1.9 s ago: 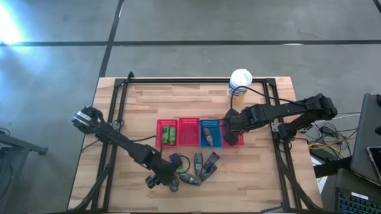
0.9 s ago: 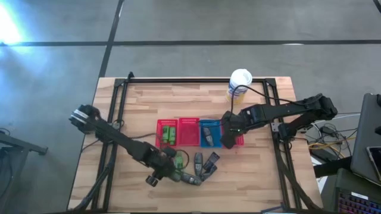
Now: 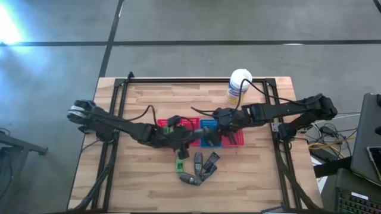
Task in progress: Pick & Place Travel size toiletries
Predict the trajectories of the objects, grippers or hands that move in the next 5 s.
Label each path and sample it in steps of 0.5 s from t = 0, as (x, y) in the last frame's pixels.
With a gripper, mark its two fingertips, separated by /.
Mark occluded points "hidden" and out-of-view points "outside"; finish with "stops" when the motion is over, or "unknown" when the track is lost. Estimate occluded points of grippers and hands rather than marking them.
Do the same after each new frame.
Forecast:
gray travel bottle: (198, 134) (204, 133) (204, 133) (210, 130) (215, 126) stops
green travel bottle: (180, 163) (180, 163) (180, 163) (180, 163) (180, 163) (180, 163) (180, 163) (180, 163) (182, 164) (179, 150) (171, 136)
robot's left gripper: (192, 131)/(194, 139) (198, 128)/(200, 137) (197, 129)/(199, 137) (196, 127)/(199, 137) (175, 127)/(180, 139) (173, 134)/(176, 147) (181, 158)/(173, 167) (184, 161)/(173, 168) (179, 162)/(174, 166) (175, 149)/(175, 156) (164, 136)/(170, 138)
robot's right gripper: (204, 138)/(211, 132) (201, 138)/(208, 131) (199, 137)/(205, 132) (202, 137)/(206, 133) (218, 126)/(223, 121) (215, 130)/(222, 124) (217, 135)/(225, 124) stops

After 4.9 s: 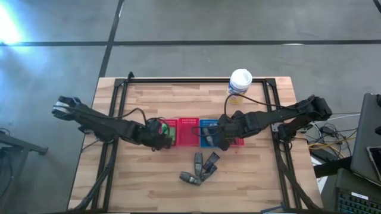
dark navy tube: (208, 172) (208, 172) (208, 172) (208, 172) (208, 172) hidden hidden (199, 133) (196, 121) (194, 112) (193, 111)
robot's left gripper: (164, 136)/(169, 138) (166, 131)/(175, 135) (170, 143)/(170, 154) (169, 143)/(169, 154) (169, 144)/(168, 156) (169, 144)/(168, 156) (170, 144)/(169, 156) (183, 128)/(186, 141) (185, 115)/(190, 124) (189, 113)/(193, 123) (192, 111)/(195, 121)
robot's right gripper: (219, 136)/(227, 125) (221, 141)/(227, 128) (228, 164)/(222, 151) (222, 181)/(216, 172) (213, 178)/(209, 170) (211, 179)/(207, 172) (206, 170)/(205, 168) (197, 120)/(198, 119) (193, 110)/(194, 109) stops

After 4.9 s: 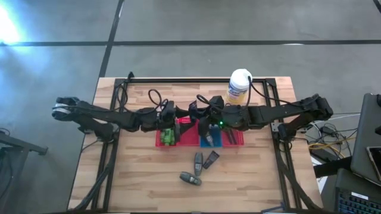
dark navy tube: (193, 111) (193, 111) (190, 111) (188, 111) (192, 123) (192, 132) stops
robot's left gripper: (191, 111)/(194, 121) (193, 111)/(195, 119) (194, 115)/(195, 119) (188, 115)/(190, 117) (190, 130)/(192, 130) (190, 131)/(195, 132) (183, 149)/(183, 157) (181, 159)/(177, 168) (187, 173)/(183, 182) (188, 172)/(184, 182) (173, 165)/(174, 175)
robot's right gripper: (192, 111)/(193, 110) (192, 110)/(193, 109) (191, 111)/(193, 109) (197, 112)/(204, 105) (205, 106)/(214, 99) (205, 109)/(215, 101) (211, 118)/(220, 110) (218, 141)/(227, 132) (226, 161)/(230, 149) (231, 171)/(230, 154) (218, 174)/(212, 161)

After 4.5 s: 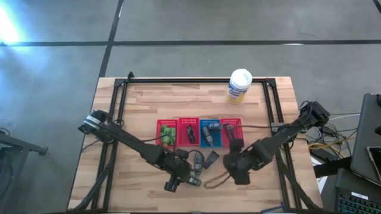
dark navy tube: (211, 160) hidden hidden hidden hidden (200, 156) (198, 157) (197, 157) (195, 155) (191, 147) (187, 139)
robot's left gripper: (188, 172)/(184, 182) (173, 165)/(174, 175) (166, 157)/(168, 167) (166, 157)/(167, 167) (170, 161)/(170, 171) (182, 158)/(180, 169) (194, 152)/(193, 163) (195, 155)/(195, 164) (192, 154)/(191, 160) (182, 128)/(184, 133) (186, 127)/(189, 132)
robot's right gripper: (231, 171)/(230, 154) (218, 174)/(212, 161) (215, 167)/(208, 157) (215, 164)/(211, 157) (214, 164)/(213, 162) (206, 163)/(206, 161) (204, 164)/(203, 162) (202, 164)/(201, 162) (201, 163)/(200, 158) (207, 133)/(211, 120) (211, 131)/(218, 117)

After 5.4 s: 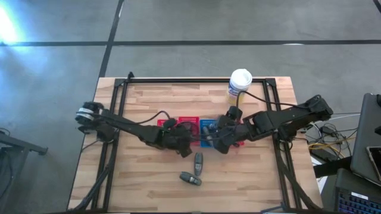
gray travel bottle: (190, 178) (190, 178) (190, 178) (190, 178) (190, 179) (190, 170) (194, 156) (198, 140) (198, 139) (204, 135) (210, 131)
robot's left gripper: (187, 131)/(191, 138) (189, 167)/(186, 176) (193, 172)/(189, 185) (192, 170)/(187, 183) (191, 173)/(187, 183) (188, 166)/(186, 175) (188, 139)/(190, 149) (189, 133)/(192, 143) (191, 132)/(193, 141) (191, 132)/(193, 141) (188, 133)/(192, 148)
robot's right gripper: (212, 134)/(218, 120) (217, 147)/(221, 133) (219, 154)/(223, 139) (221, 156)/(224, 142) (220, 156)/(225, 142) (221, 160)/(225, 148) (204, 158)/(208, 147) (196, 146)/(201, 137) (194, 143)/(199, 136) (195, 141)/(198, 137) (203, 140)/(206, 136)

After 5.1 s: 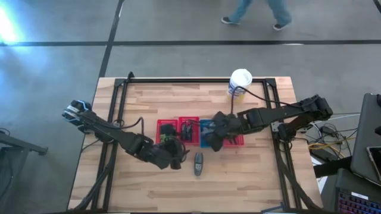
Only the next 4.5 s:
robot's left gripper: (186, 133)/(190, 148) (174, 136)/(179, 150) (166, 134)/(171, 147) (161, 126)/(165, 138) (169, 134)/(171, 147) (184, 146)/(189, 157) (191, 152)/(201, 160) (195, 155)/(206, 161) (195, 154)/(206, 159) (194, 163)/(205, 169)
robot's right gripper: (208, 137)/(212, 133) (210, 129)/(214, 125) (209, 126)/(213, 123) (206, 129)/(213, 124) (206, 136)/(215, 127) (232, 141)/(241, 132) (246, 141)/(254, 131) (249, 140)/(258, 128) stops

